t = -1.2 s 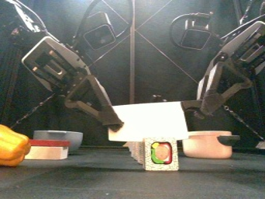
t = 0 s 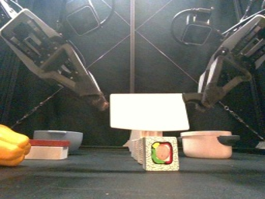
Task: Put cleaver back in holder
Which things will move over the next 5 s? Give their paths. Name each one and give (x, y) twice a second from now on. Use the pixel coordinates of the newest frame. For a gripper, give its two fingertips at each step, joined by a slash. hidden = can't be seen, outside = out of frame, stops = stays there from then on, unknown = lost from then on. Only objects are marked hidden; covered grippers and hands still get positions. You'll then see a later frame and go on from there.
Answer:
white cleaver with black handle: (157, 111) (149, 86) (145, 71) (152, 75) (158, 83) (159, 90) (159, 94) (157, 96) (157, 98) (156, 99) (153, 103)
left gripper: (108, 107)/(105, 108) (116, 88)/(112, 91) (121, 77)/(117, 81) (124, 89)/(121, 93) (129, 112)/(125, 114) (131, 120)/(127, 121) (132, 125)/(130, 126) (133, 126)/(131, 127) (136, 126)/(133, 128) stops
right gripper: (204, 106)/(196, 107) (185, 78)/(180, 79) (171, 59)/(170, 60) (168, 61)/(170, 62) (170, 68)/(173, 69) (170, 74)/(173, 75) (169, 79)/(172, 80) (167, 81)/(170, 82) (165, 81)/(169, 82) (163, 82)/(167, 83) (158, 85)/(162, 86)

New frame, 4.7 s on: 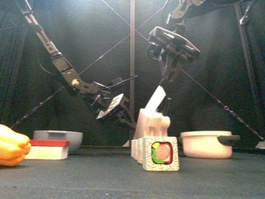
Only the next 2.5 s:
white cleaver with black handle: (155, 99) (151, 106) (149, 111) (149, 113) (148, 115) (148, 116)
left gripper: (137, 126)/(134, 128) (137, 125)/(135, 127) (137, 125)/(135, 127) (136, 123)/(133, 125) (134, 121)/(131, 123) (133, 120)/(130, 121)
right gripper: (162, 82)/(166, 84) (155, 86)/(159, 88) (153, 92)/(157, 93) (150, 91)/(157, 92) (147, 90)/(157, 91) (145, 89)/(157, 91)

